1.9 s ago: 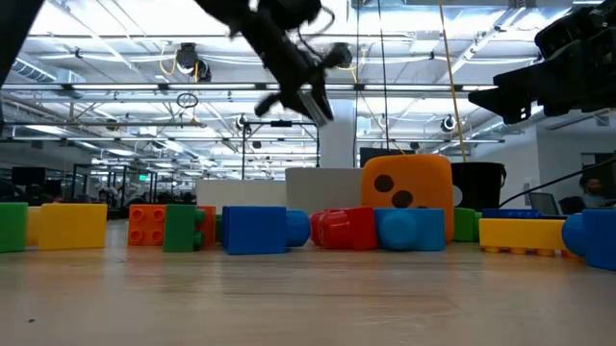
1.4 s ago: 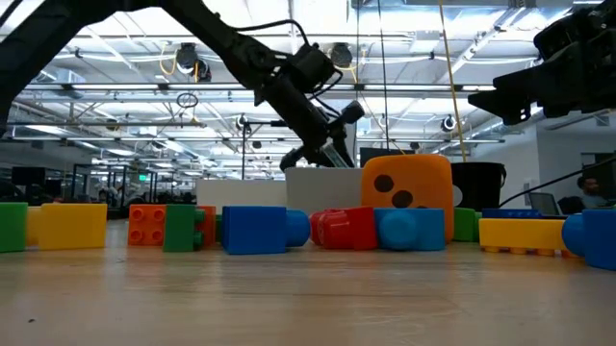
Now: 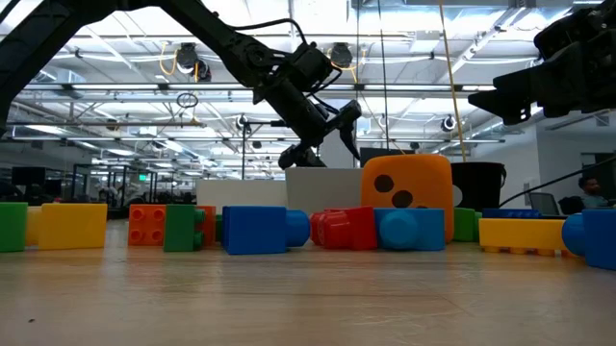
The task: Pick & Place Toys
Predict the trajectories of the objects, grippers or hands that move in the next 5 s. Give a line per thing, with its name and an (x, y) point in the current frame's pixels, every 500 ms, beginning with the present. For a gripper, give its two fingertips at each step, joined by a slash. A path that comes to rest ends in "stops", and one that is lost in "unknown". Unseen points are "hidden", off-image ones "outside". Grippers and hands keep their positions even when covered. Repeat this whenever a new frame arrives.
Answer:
large light green block: (4, 227) (4, 227) (4, 227) (4, 227) (4, 226) (4, 225) (4, 224) (6, 219) (9, 214) (55, 198) (130, 177)
large yellow single-stud block: (60, 227) (60, 227) (60, 227) (60, 227) (65, 227) (70, 226) (75, 226) (78, 226) (81, 227) (90, 227) (105, 227)
orange studded brick: (171, 225) (171, 225) (171, 225) (171, 225) (171, 225) (171, 225) (171, 225) (171, 225) (171, 225) (176, 225) (185, 225)
robot's left gripper: (336, 174)/(360, 158) (349, 119)/(366, 89) (241, 77)/(256, 47) (71, 144)/(59, 131) (35, 215)/outside (64, 215)/(36, 216) outside outside outside (98, 174)/(113, 164) (262, 84)/(277, 71)

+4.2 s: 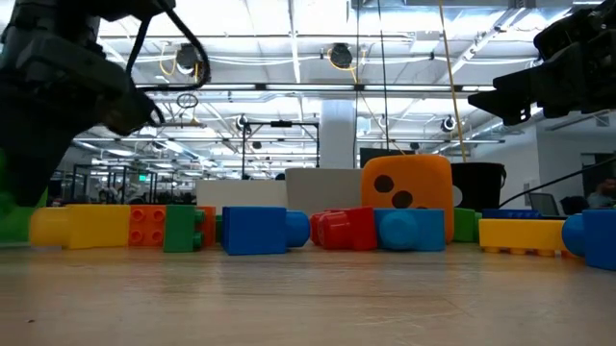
large light green block: (10, 211) (85, 190) (160, 168) (235, 146) (237, 170) hidden hidden hidden hidden hidden hidden
large yellow single-stud block: (82, 227) (96, 227) (111, 227) (125, 227) stops
orange studded brick: (171, 225) (180, 225) (188, 225) (196, 225) stops
robot's left gripper: (3, 211)/(20, 208) (175, 133)/(192, 117) (267, 88)/(282, 80) (231, 150)/(247, 147) (230, 158)/(250, 153) (252, 140)/(275, 127) (237, 134)/(253, 115) (166, 176)/(183, 174) (142, 216)/(156, 218) (147, 234)/(162, 236) (160, 225)/(171, 232)

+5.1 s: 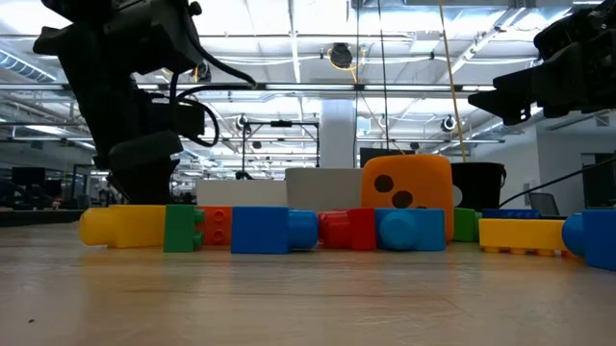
small white toy piece: hidden hidden (197, 159) (219, 138) hidden hidden hidden hidden hidden hidden hidden
robot's left gripper: (161, 225)/(170, 232) (162, 241)/(173, 246) (187, 210)/(194, 208) (238, 117)/(249, 114) (229, 162)/(241, 162) (228, 169)/(249, 170) (243, 162)/(265, 155) (264, 147)/(276, 122) (231, 216)/(238, 206) (203, 218)/(212, 220) (192, 201)/(219, 191)

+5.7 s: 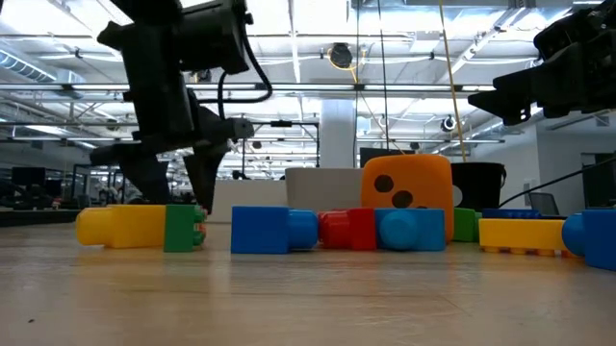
long dark green brick: hidden (192, 223) (208, 185) (226, 174) (244, 164) hidden hidden hidden hidden hidden hidden
red rectangular brick: (185, 223) (185, 223) (185, 223) (185, 223) (185, 223) (185, 223) (185, 223) (185, 223) (185, 223) (185, 223) (206, 220)
robot's left gripper: (169, 222)/(204, 218) (171, 233)/(198, 233) (196, 191)/(212, 188) (254, 81)/(265, 72) (247, 155)/(260, 150) (237, 192)/(251, 188) (235, 187)/(257, 182) (239, 139)/(262, 122) (232, 139)/(242, 114) (220, 200)/(204, 201) (236, 193)/(243, 207)

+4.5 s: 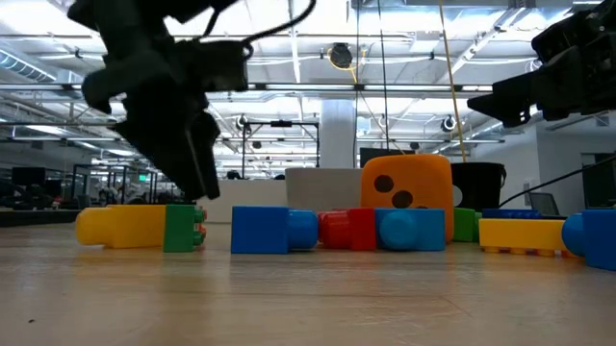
red rectangular brick: (185, 223) (206, 220) (204, 220) (208, 213) (224, 185) (233, 181) (240, 177) hidden hidden hidden hidden
robot's left gripper: (220, 200)/(204, 201) (236, 193)/(243, 207) (208, 211)/(198, 225) (215, 215)/(213, 219) (233, 167)/(237, 168) (247, 141)/(254, 142) (239, 175)/(249, 176) (246, 145)/(263, 138) (188, 136)/(208, 113) (134, 188)/(175, 175) (116, 236)/(163, 234)

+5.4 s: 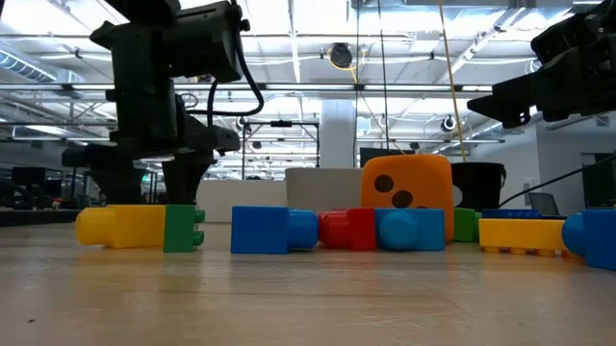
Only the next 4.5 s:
small yellow block: hidden (178, 210) (245, 144) (258, 111) hidden hidden hidden hidden hidden hidden
robot's left gripper: (134, 233)/(177, 232) (149, 232)/(168, 231) (260, 135)/(272, 126) (252, 140)/(263, 135) (251, 174)/(270, 164) (275, 110)/(290, 87) (207, 88)/(210, 39) (144, 143)/(137, 123) (116, 220)/(114, 220) (139, 243)/(146, 245)

